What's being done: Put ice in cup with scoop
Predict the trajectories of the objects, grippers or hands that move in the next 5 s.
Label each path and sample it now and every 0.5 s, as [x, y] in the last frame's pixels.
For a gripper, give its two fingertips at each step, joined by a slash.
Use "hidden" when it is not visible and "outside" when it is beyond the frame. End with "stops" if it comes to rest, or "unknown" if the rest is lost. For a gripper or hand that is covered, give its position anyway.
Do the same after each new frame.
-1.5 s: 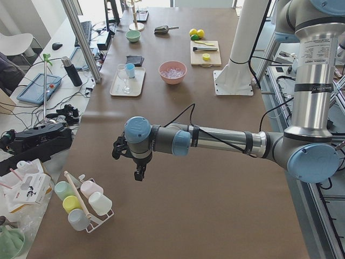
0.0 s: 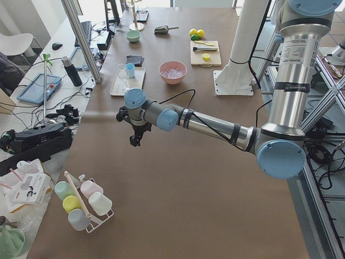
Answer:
robot's left gripper: [139, 146]/[149, 132] [138, 121]/[151, 115] [150, 107]/[163, 105] [155, 102]/[169, 102] [162, 95]/[175, 96] [164, 90]/[177, 93] [164, 88]/[176, 91] stops
robot's right gripper: [177, 4]/outside [176, 3]/outside [175, 8]/[176, 4] [174, 17]/[175, 14] [173, 26]/[175, 22] [174, 32]/[176, 28] [175, 34]/[177, 31] [176, 36]/[177, 33] [176, 35]/[177, 34] [177, 35]/[178, 34] [176, 29]/[176, 28]

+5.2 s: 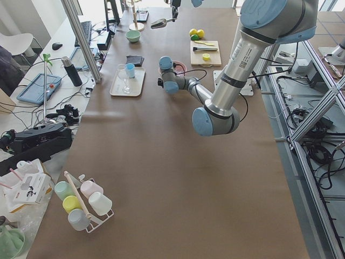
metal scoop: [161, 23] [161, 23] [162, 23] [165, 28] [170, 36] [170, 41] [171, 46] [173, 50] [175, 54] [174, 56] [174, 58]
robot's right gripper: [175, 27]/[174, 26] [171, 22]/[170, 21] [172, 18]/[170, 17] [175, 22]/[173, 21] [177, 28]/[175, 28] [178, 31]/[175, 30] [178, 37]/[175, 37] [178, 41]/[175, 40] [180, 42]/[177, 42] [180, 45]/[177, 44] [177, 49]/[174, 49]

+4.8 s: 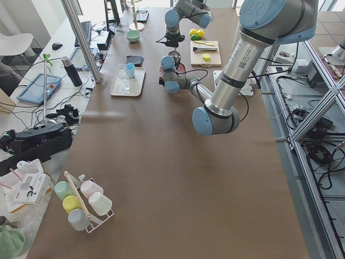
metal scoop: [174, 58] [173, 59] [172, 61] [170, 63] [168, 63] [166, 64] [165, 64] [165, 64] [165, 64] [165, 64] [164, 60]
clear ice cube: hidden hidden hidden hidden hidden [157, 77] [153, 80] [149, 83] [144, 87] stops
robot's right gripper: [179, 47]/[176, 46] [175, 52]/[173, 51] [176, 52]/[173, 52] [176, 54]/[173, 53] [174, 57]/[172, 56] [174, 58]/[171, 57] [173, 59]/[171, 58] [175, 60]/[172, 59] [176, 60]/[174, 59] [178, 60]/[176, 59] [178, 58]/[176, 58]

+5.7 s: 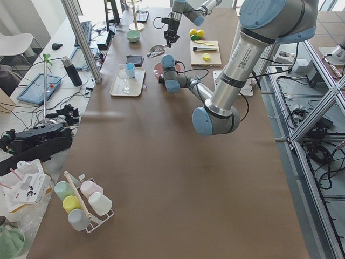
metal scoop: [157, 51] [150, 51] [143, 52] [139, 52] [139, 52] [139, 52] [138, 52] [138, 52] [138, 52] [139, 49] [145, 41]
robot's left gripper: [164, 85]/[176, 86] [164, 86]/[176, 86] [163, 89]/[176, 89] [160, 93]/[173, 91] [155, 100]/[167, 94] [137, 121]/[148, 110] [134, 148]/[143, 131] [141, 185]/[148, 166] [144, 196]/[151, 176] [143, 191]/[150, 172] [143, 190]/[150, 171]
robot's right gripper: [170, 51]/[168, 51] [161, 49]/[159, 48] [155, 50]/[153, 49] [155, 49]/[154, 48] [155, 47]/[153, 46] [153, 47]/[151, 45] [152, 46]/[150, 45] [152, 45]/[150, 44] [152, 45]/[150, 44] [151, 43]/[149, 41] [158, 37]/[157, 36]

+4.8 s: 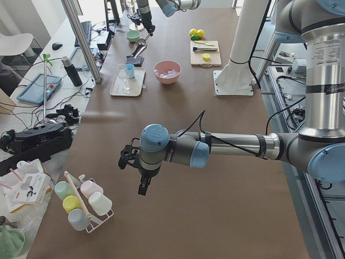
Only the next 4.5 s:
metal scoop: [140, 46] [150, 34] [160, 21] [162, 21] [162, 23] [163, 25] [163, 27] stops
robot's left gripper: [143, 191]/[150, 171] [143, 190]/[150, 171] [143, 190]/[150, 170] [143, 188]/[150, 169] [143, 187]/[150, 168] [143, 187]/[150, 168] [143, 188]/[150, 169] [143, 187]/[150, 168] [143, 184]/[151, 166] [143, 183]/[151, 165]
robot's right gripper: [153, 40]/[152, 39] [164, 30]/[163, 29] [174, 21]/[174, 20] [175, 25]/[175, 24] [175, 27]/[175, 26] [176, 31]/[176, 30] [176, 33]/[176, 32] [177, 34]/[178, 31] [179, 28]/[179, 24] [181, 16]/[180, 12]

